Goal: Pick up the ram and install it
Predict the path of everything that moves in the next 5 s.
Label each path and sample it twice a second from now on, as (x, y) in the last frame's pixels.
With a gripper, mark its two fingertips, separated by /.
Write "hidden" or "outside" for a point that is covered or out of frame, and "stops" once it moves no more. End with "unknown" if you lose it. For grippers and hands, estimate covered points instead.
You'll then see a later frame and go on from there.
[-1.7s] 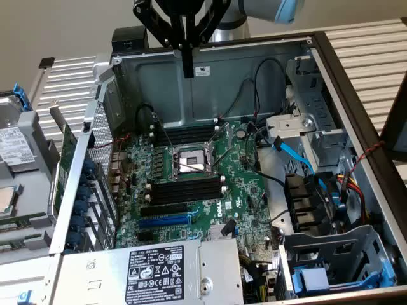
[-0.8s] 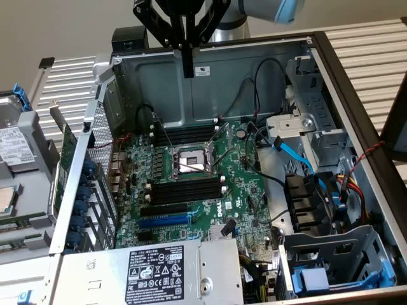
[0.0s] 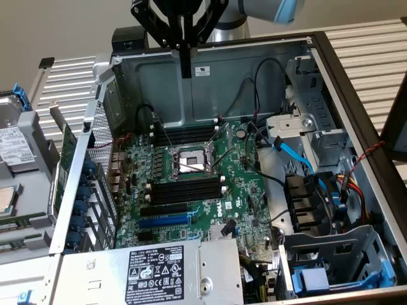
black two-finger gripper: (184, 78)/(189, 78) (170, 81)/(174, 81) (155, 84)/(160, 84) (141, 87)/(145, 86) (126, 90)/(131, 89) (112, 92)/(117, 91) (98, 93)/(103, 93) (84, 95)/(89, 95) (70, 97)/(75, 97) (55, 100)/(60, 99) (40, 104)/(45, 103)

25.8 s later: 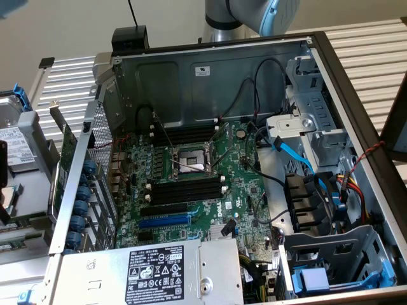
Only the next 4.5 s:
black two-finger gripper: (6, 224)/(9, 220) (6, 224)/(9, 220) (6, 224)/(9, 220) (7, 224)/(9, 220) (7, 224)/(10, 220) (7, 224)/(10, 220) (8, 224)/(10, 220) (7, 225)/(10, 220) (5, 228)/(11, 217) (2, 234)/(13, 214)

